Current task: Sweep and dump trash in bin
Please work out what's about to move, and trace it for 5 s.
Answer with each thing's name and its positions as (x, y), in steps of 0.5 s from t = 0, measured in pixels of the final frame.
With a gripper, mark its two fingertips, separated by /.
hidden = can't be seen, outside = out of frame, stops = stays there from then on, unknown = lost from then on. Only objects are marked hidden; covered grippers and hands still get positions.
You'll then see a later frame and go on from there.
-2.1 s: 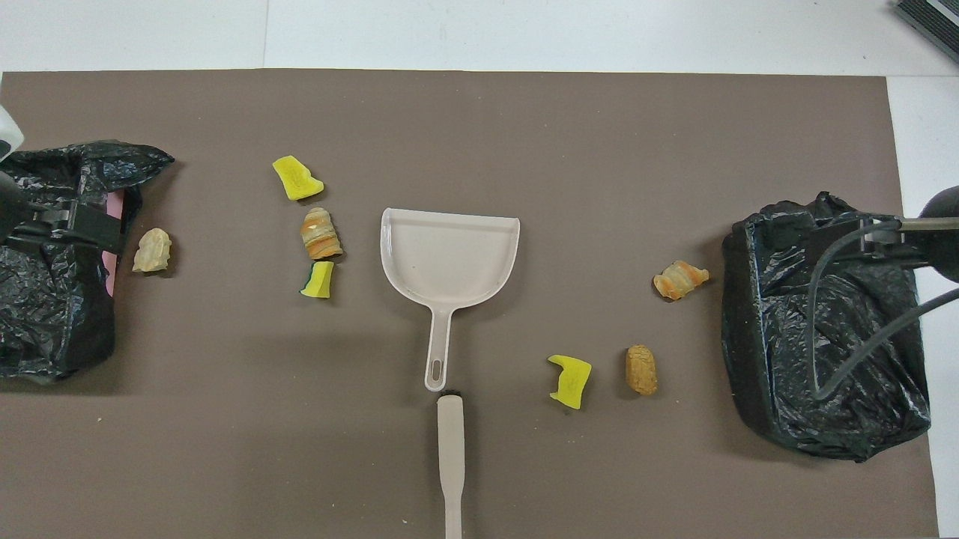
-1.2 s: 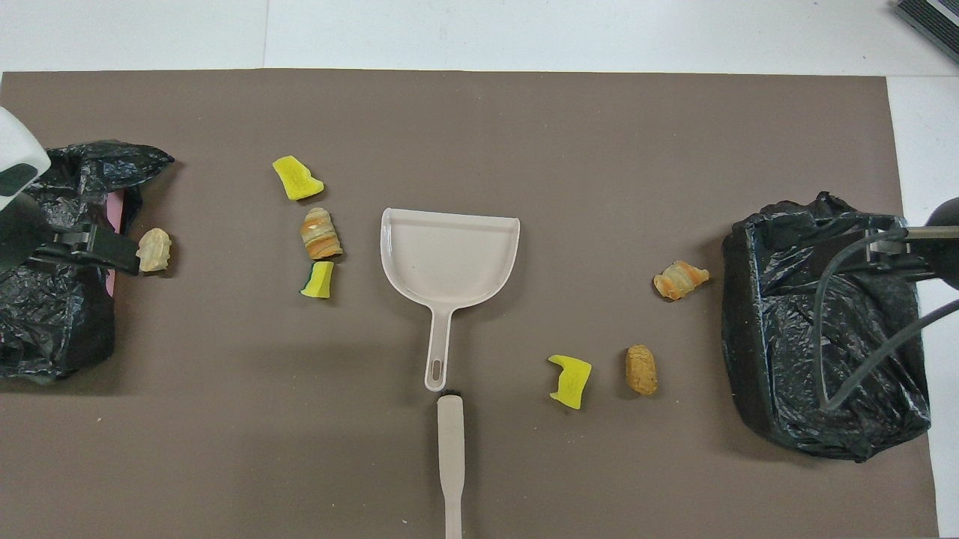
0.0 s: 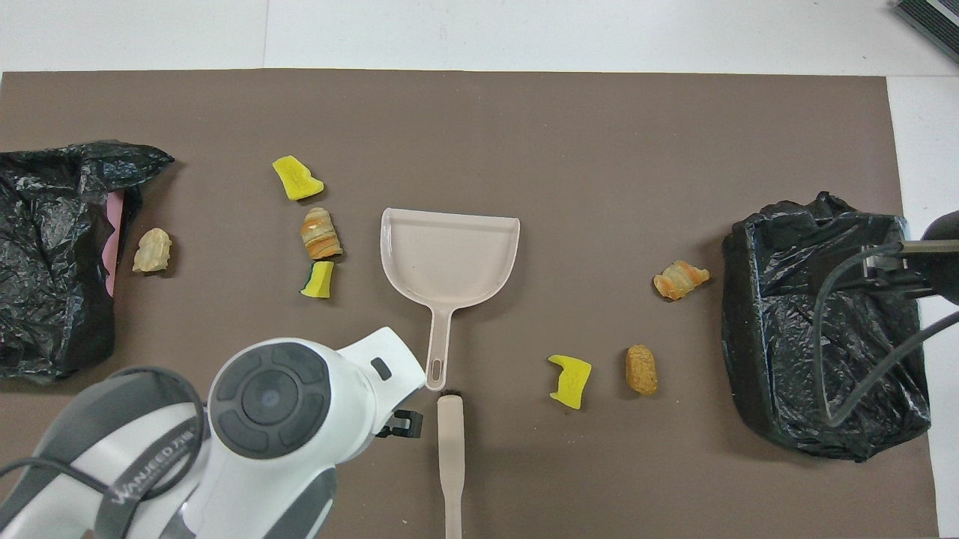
beige hand brush: (451, 479) (451, 479) (451, 479) (451, 479) (451, 479) hidden (436, 485) (406, 483) (365, 471) (324, 447) (262, 399)
robot's left gripper: (392, 419)/(323, 410) (442, 484)/(379, 470) (470, 499)/(412, 490) (482, 510)/(426, 504) (475, 514)/(429, 510) (469, 512)/(435, 510) (446, 523)/(430, 522) (413, 525)/(397, 526) (374, 504)/(358, 506) (335, 479)/(318, 481) (284, 428)/(266, 433)
robot's right gripper: (907, 293)/(816, 289) (892, 270)/(802, 266) (721, 236)/(645, 226) (554, 277)/(488, 262) (479, 308)/(419, 295) (467, 337)/(412, 326) (464, 339)/(427, 331) (458, 333)/(438, 330) (463, 332)/(444, 335) (480, 328)/(436, 337) (467, 331)/(449, 336)

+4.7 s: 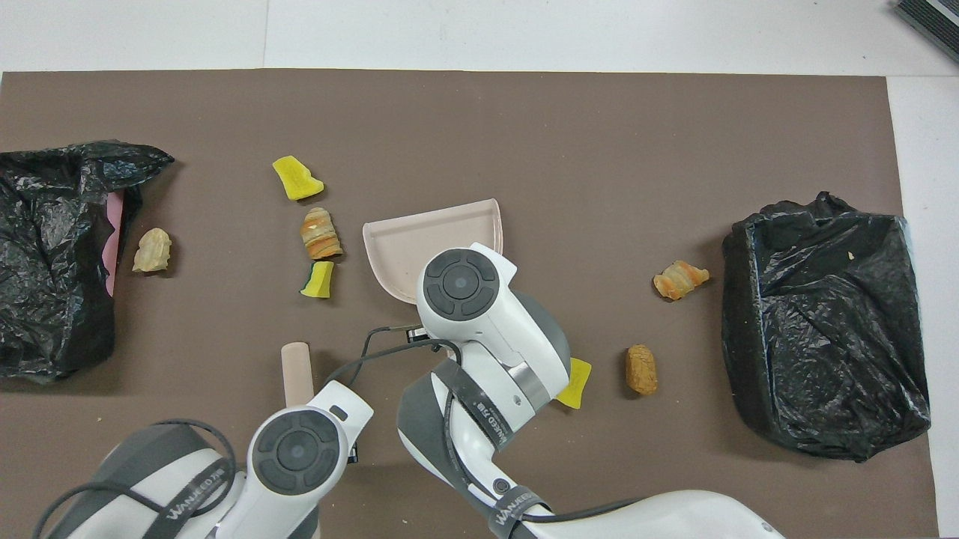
beige dustpan: (442, 271) (448, 263) (451, 262) (461, 273) (477, 280) (478, 283) (478, 285) stops
beige hand brush: (303, 434) (231, 371) (157, 314) (119, 284) (159, 288) (198, 277) (233, 261) (292, 272) (368, 301) (384, 302) (355, 282)
yellow sponge piece: (297, 178) (297, 178) (297, 178) (297, 178) (297, 178) (297, 178) (297, 178) (316, 187) (353, 208) (370, 220) (370, 220)
striped croissant piece: (321, 234) (321, 234) (321, 234) (321, 234) (321, 234) (328, 231) (336, 228) (361, 228) (421, 246) (465, 265) (475, 269)
small yellow-green sponge piece: (318, 280) (318, 280) (318, 280) (318, 280) (318, 280) (321, 281) (324, 281) (359, 289) (419, 318) (457, 338) (469, 340)
pale bread piece: (151, 252) (151, 252) (151, 252) (152, 252) (175, 253) (233, 255) (293, 256) (342, 263) (401, 285) (432, 305) (439, 310)
robot's left gripper: (316, 462)/(298, 464) (260, 402)/(242, 407) (171, 332)/(153, 335) (120, 305)/(101, 305) (162, 313)/(145, 312) (255, 316)/(240, 316) (262, 290)/(246, 291) (285, 293)/(270, 293) (373, 325)/(359, 323) (430, 357)/(416, 356) (350, 303)/(334, 304)
robot's right gripper: (477, 329)/(439, 337) (475, 329)/(457, 334) (519, 307)/(505, 319) (544, 286)/(537, 304) (555, 271)/(555, 289) (551, 273)/(552, 291) (551, 274)/(552, 292) (552, 276)/(553, 294) stops

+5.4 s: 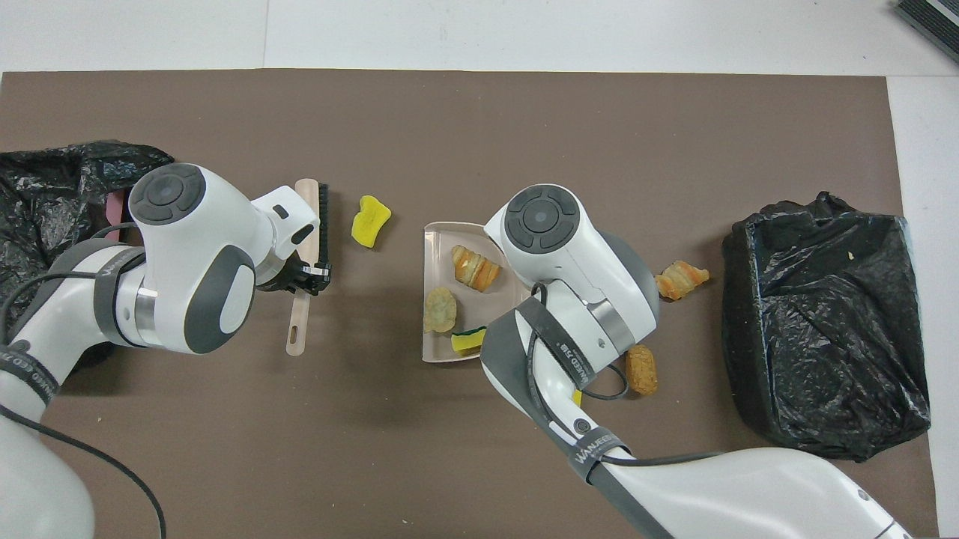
beige dustpan: (482, 290) (482, 290) (482, 290) (482, 290) (489, 285) (520, 260) (564, 240) (661, 240) (770, 251) (887, 310) (905, 340)
beige hand brush: (307, 259) (355, 296) (388, 334) (354, 324) (379, 366) (394, 397) (406, 422) stops
yellow sponge piece: (370, 220) (399, 233) (448, 260) (448, 260) (456, 254) (489, 226) (533, 203) (626, 203) (731, 215) (837, 280) (842, 314)
striped croissant piece: (475, 269) (478, 270) (485, 271) (485, 271) (493, 266) (527, 241) (573, 222) (671, 222) (782, 233) (892, 291) (897, 321)
small yellow-green sponge piece: (469, 340) (469, 340) (469, 340) (469, 340) (475, 334) (503, 309) (545, 290) (642, 297) (753, 313) (874, 366) (900, 394)
pale bread piece: (439, 310) (441, 310) (445, 310) (441, 311) (447, 305) (475, 277) (516, 256) (608, 262) (715, 280) (833, 340) (855, 372)
robot's left gripper: (313, 286)/(298, 285) (363, 326)/(349, 322) (400, 368)/(386, 363) (346, 341)/(331, 340) (399, 400)/(384, 401) (418, 445)/(402, 447) (421, 425)/(380, 431) (370, 330)/(314, 339) (294, 258)/(236, 265) (201, 241)/(138, 243) (151, 262)/(73, 260)
robot's right gripper: (557, 279)/(557, 298) (557, 279)/(557, 298) (557, 280)/(557, 298) (558, 279)/(558, 297) (558, 279)/(558, 297) (562, 277)/(562, 295) (652, 236)/(647, 255) (798, 238)/(793, 260) (945, 274)/(944, 297) outside outside

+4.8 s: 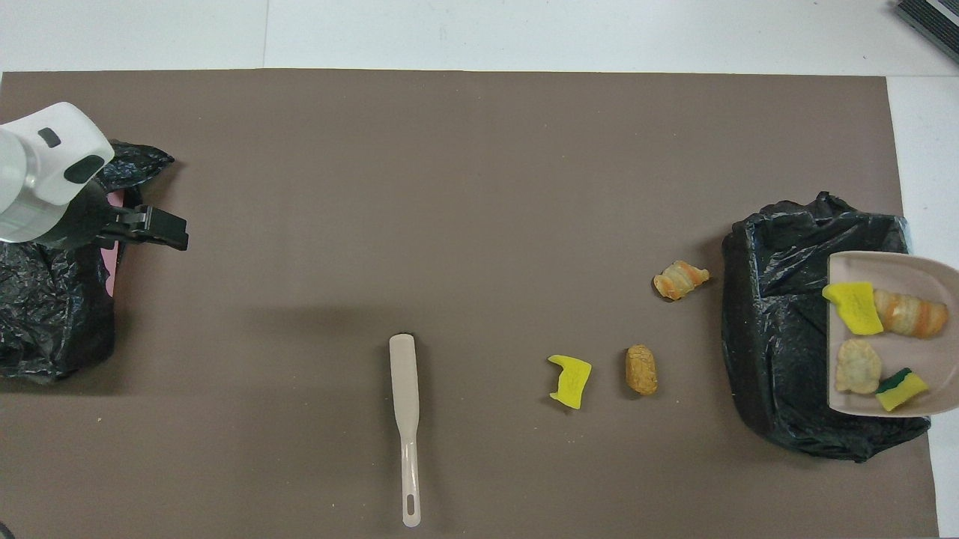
beige dustpan: (910, 335) (899, 347) (896, 342) (921, 328) (936, 305) (908, 272) (710, 189) (578, 145) (503, 143) (461, 164) (410, 198)
yellow sponge piece: (854, 307) (825, 325) (785, 331) (792, 332) (811, 326) (815, 325) hidden (815, 325) stops
striped croissant piece: (910, 314) (880, 331) (833, 343) (838, 349) (840, 357) stops
small yellow-green sponge piece: (901, 389) (899, 400) (841, 395) (829, 390) (820, 399) stops
pale bread piece: (857, 365) (853, 380) (801, 383) (789, 382) stops
robot's left gripper: (170, 246)/(98, 244) (142, 271)/(63, 267) (135, 273)/(54, 269) (132, 272)/(53, 270) stops
robot's right gripper: outside outside outside outside outside outside (779, 212)/(764, 234) (633, 216)/(614, 228) (540, 220)/(519, 225) (472, 242)/(452, 244) (425, 263)/(407, 264)

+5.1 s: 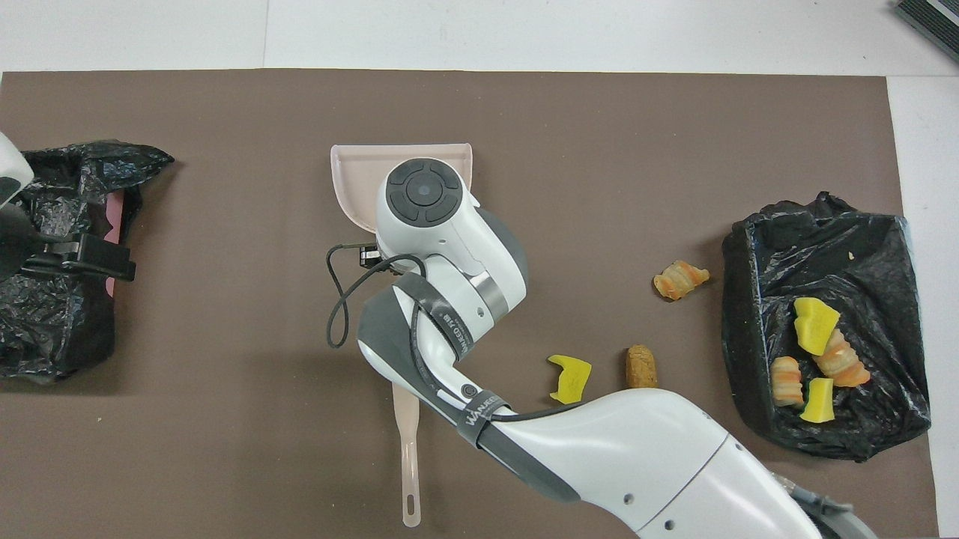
beige dustpan: (402, 204) (396, 211) (394, 213) (394, 213) (394, 213) (394, 213) (394, 213) (394, 213) (393, 212) (381, 194) (353, 170)
beige hand brush: (406, 422) (406, 422) (406, 422) (406, 422) (406, 422) (406, 422) (406, 422) (407, 422) (408, 423) (407, 435) (430, 447)
robot's left gripper: (126, 270)/(47, 270) (126, 270)/(47, 270) (126, 270)/(47, 270) (126, 270)/(47, 270) (145, 264)/(65, 264) (245, 250)/(173, 246) (363, 249)/(301, 246) (415, 270)/(359, 269) (404, 279)/(380, 280) (376, 258)/(357, 256) (306, 234)/(287, 229)
robot's right gripper: (419, 267)/(401, 267) (410, 275)/(391, 274) (432, 261)/(376, 257) (447, 290)/(380, 286) (456, 418)/(385, 424) (460, 462)/(394, 469) (438, 463)/(378, 472) (444, 468)/(387, 476) (431, 477)/(400, 482) (421, 485)/(405, 488) (457, 507)/(439, 509)

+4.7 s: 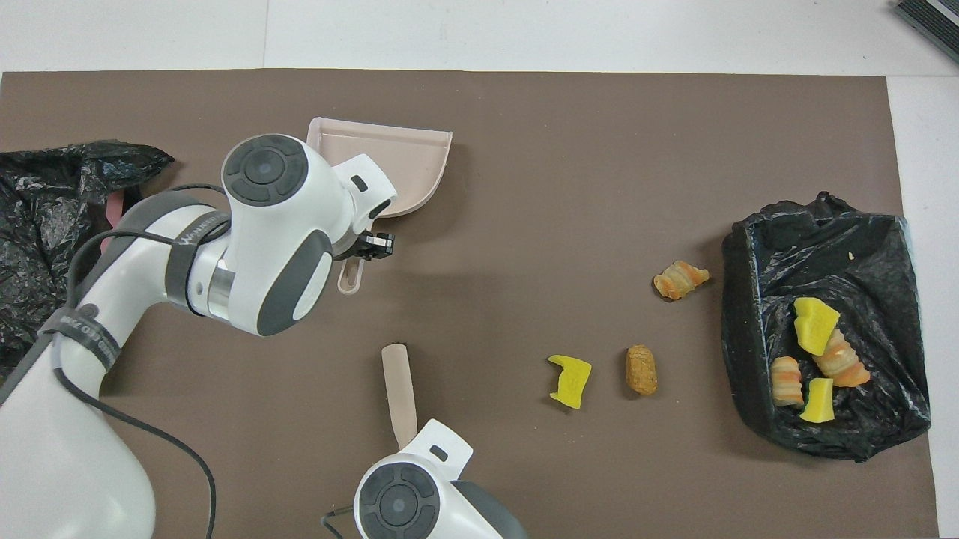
beige dustpan: (373, 181) (338, 162) (321, 178) (318, 225) (348, 285) (397, 355) (448, 380) (446, 380) (440, 355) (435, 340) (434, 333)
beige hand brush: (406, 443) (448, 450) (525, 441) (631, 418) (672, 412) (674, 416) (596, 420) (526, 426) (497, 416) (579, 331) (652, 285)
yellow sponge piece: (569, 380) (569, 380) (569, 380) (569, 380) (569, 380) (568, 381) (542, 389) (480, 404) (449, 391) (442, 376) (440, 369)
brown bread roll: (641, 370) (641, 370) (641, 370) (641, 370) (641, 370) (637, 370) (572, 370) (500, 376) (442, 347) (434, 332) (430, 325)
robot's left gripper: (346, 240)/(327, 237) (273, 232)/(254, 224) (226, 237)/(212, 222) (234, 288)/(227, 268) (278, 348)/(277, 327) (338, 385)/(338, 365) (362, 395)/(361, 375) (364, 393)/(363, 373) (357, 372)/(355, 353) (349, 361)/(345, 342) (350, 361)/(347, 343)
robot's right gripper: (427, 497)/(411, 500) (508, 513)/(490, 513) (617, 492)/(598, 489) (675, 469)/(656, 465) (695, 477)/(677, 474) (653, 477)/(637, 474) (611, 480)/(595, 479) (529, 489)/(513, 491) (527, 458)/(511, 460) (610, 355)/(594, 357) (698, 328)/(680, 328)

